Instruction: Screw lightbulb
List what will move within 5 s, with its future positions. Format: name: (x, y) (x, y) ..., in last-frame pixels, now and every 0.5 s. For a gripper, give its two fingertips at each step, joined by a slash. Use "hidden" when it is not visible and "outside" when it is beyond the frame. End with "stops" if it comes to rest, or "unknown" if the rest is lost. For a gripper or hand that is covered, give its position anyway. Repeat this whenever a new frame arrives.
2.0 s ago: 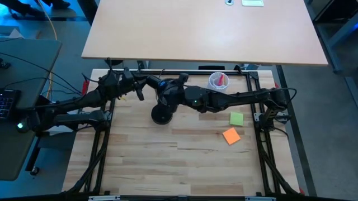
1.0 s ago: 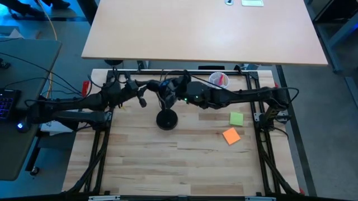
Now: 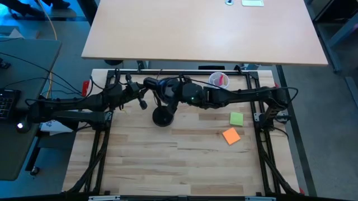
white lightbulb: hidden (185, 100) (188, 119) (187, 120) (186, 119) (186, 120) (187, 120) (187, 120) (187, 120) (185, 118) (166, 122)
robot's left gripper: (151, 84)/(152, 85) (148, 84)/(149, 85) (145, 94)/(147, 100) (156, 112)/(157, 118) (167, 116)/(168, 124) (178, 117)/(180, 130) (179, 119)/(180, 129) (179, 118)/(180, 125) (180, 120)/(180, 125) (178, 119)/(179, 123) (155, 121)/(155, 126)
robot's right gripper: (163, 94)/(168, 86) (180, 102)/(183, 92) (183, 126)/(182, 115) (181, 125)/(180, 115) (181, 126)/(180, 115) (181, 126)/(180, 116) (182, 128)/(180, 117) (182, 127)/(180, 117) (182, 127)/(180, 117) (182, 124)/(181, 110) (183, 133)/(183, 120)

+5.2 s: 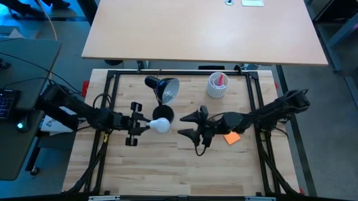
white lightbulb: (159, 125) (160, 125) (161, 126) (171, 121) (173, 108) (173, 93) (169, 88) (170, 90) (171, 90) (168, 90) hidden
robot's left gripper: (151, 122)/(150, 127) (152, 123)/(152, 128) (153, 123)/(153, 129) (156, 121)/(155, 129) (154, 103)/(156, 109) (147, 85)/(151, 89) (143, 73)/(146, 76) (146, 72)/(148, 75) (145, 70)/(147, 72) (153, 74)/(154, 76) (155, 77)/(155, 80)
robot's right gripper: (177, 132)/(180, 121) (164, 134)/(163, 122) (161, 130)/(160, 119) (168, 127)/(168, 117) (178, 107)/(180, 96) (171, 97)/(173, 86) (168, 92)/(171, 82) (166, 98)/(169, 87) (170, 91)/(175, 82) (165, 93)/(169, 83) (165, 92)/(168, 83)

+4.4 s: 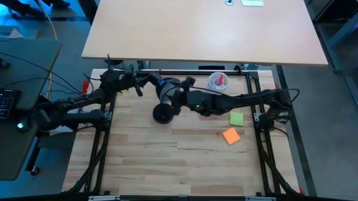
robot's left gripper: (152, 73)/(153, 75) (154, 77)/(155, 80) (156, 80)/(156, 83) (159, 86)/(159, 89) (158, 86)/(159, 89) (157, 87)/(158, 90) (149, 84)/(151, 91) (149, 79)/(150, 87) (152, 81)/(153, 89) stops

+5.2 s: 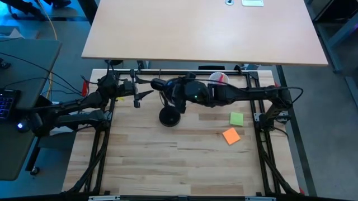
robot's left gripper: (153, 82)/(154, 90) (153, 82)/(154, 90) (153, 83)/(154, 91) (154, 86)/(155, 93) (154, 87)/(155, 94) (154, 87)/(155, 94) (154, 87)/(155, 94) (154, 87)/(155, 94) (154, 86)/(155, 93) (150, 86)/(152, 93) (161, 120)/(161, 127)
robot's right gripper: (169, 96)/(173, 83) (174, 94)/(175, 82) (173, 94)/(175, 82) (167, 90)/(175, 80) (167, 94)/(175, 83) (171, 93)/(176, 81) (174, 95)/(175, 83) (178, 99)/(181, 86) (179, 99)/(183, 88) (192, 109)/(195, 98) (183, 126)/(181, 115)

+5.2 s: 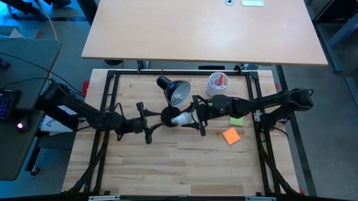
white lightbulb: (183, 119) (180, 118) (178, 118) (178, 119) (174, 123) (168, 128) (162, 132) (162, 132) (164, 127) (163, 124) (159, 125)
robot's left gripper: (163, 114)/(165, 123) (168, 113)/(169, 125) (177, 114)/(177, 125) (175, 115)/(175, 122) (175, 117)/(175, 122) (166, 123)/(166, 128) (150, 133)/(149, 139) (153, 133)/(153, 138) (157, 125)/(157, 131) (156, 124)/(157, 130) (152, 124)/(153, 130)
robot's right gripper: (181, 125)/(178, 115) (177, 124)/(175, 114) (176, 124)/(174, 113) (176, 126)/(174, 115) (176, 128)/(174, 116) (180, 128)/(179, 113) (175, 135)/(175, 119) (169, 141)/(168, 125) (167, 139)/(166, 122) (165, 132)/(165, 118) (168, 127)/(168, 113)

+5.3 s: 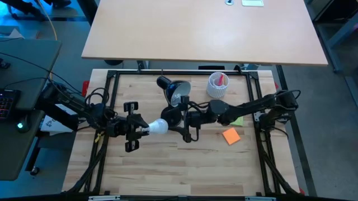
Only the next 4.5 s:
white lightbulb: (156, 127) (156, 126) (155, 126) (157, 125) (158, 120) (170, 113) (189, 106) (185, 99) (182, 93) (180, 91)
robot's left gripper: (148, 128)/(148, 134) (148, 126)/(148, 132) (148, 126)/(149, 132) (151, 124)/(151, 130) (151, 123)/(152, 129) (151, 99)/(155, 109) (146, 87)/(152, 94) (151, 77)/(156, 84) (160, 70)/(163, 77) (161, 65)/(165, 71)
robot's right gripper: (165, 128)/(164, 114) (163, 133)/(162, 118) (161, 134)/(160, 119) (161, 134)/(160, 117) (160, 131)/(160, 117) (172, 113)/(174, 101) (187, 111)/(191, 100) (182, 101)/(188, 92) (179, 94)/(184, 84) (180, 92)/(186, 83)

